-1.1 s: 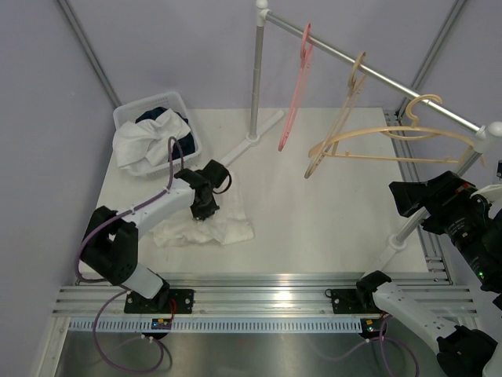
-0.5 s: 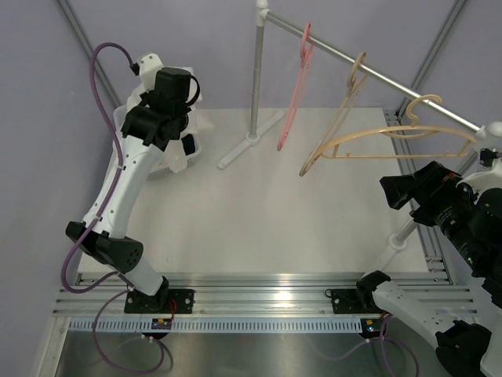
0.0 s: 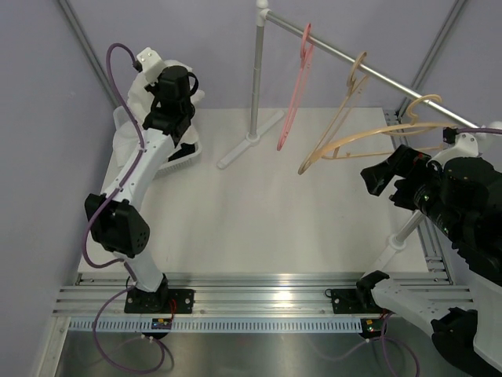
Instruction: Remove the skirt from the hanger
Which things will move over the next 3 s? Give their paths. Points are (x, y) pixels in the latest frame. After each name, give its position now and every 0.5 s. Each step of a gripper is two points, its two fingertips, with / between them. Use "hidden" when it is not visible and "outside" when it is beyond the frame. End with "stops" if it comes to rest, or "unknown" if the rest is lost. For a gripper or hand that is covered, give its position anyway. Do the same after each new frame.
white skirt: (165, 106) (157, 115) (156, 126) stops
wide tan hanger: (392, 137) (390, 141) (388, 143) (387, 145) (387, 149) stops
robot's left gripper: (164, 84)/(164, 84) (152, 99)/(152, 99) (151, 129)/(151, 129) (149, 134)/(149, 131) (146, 138)/(150, 114) (147, 128)/(149, 104) (176, 137)/(183, 113)
robot's right gripper: (364, 169)/(395, 179) (357, 164)/(391, 170) (359, 166)/(394, 172) (361, 167)/(395, 173) (364, 169)/(397, 176) (365, 173)/(397, 182) (357, 189)/(387, 198)

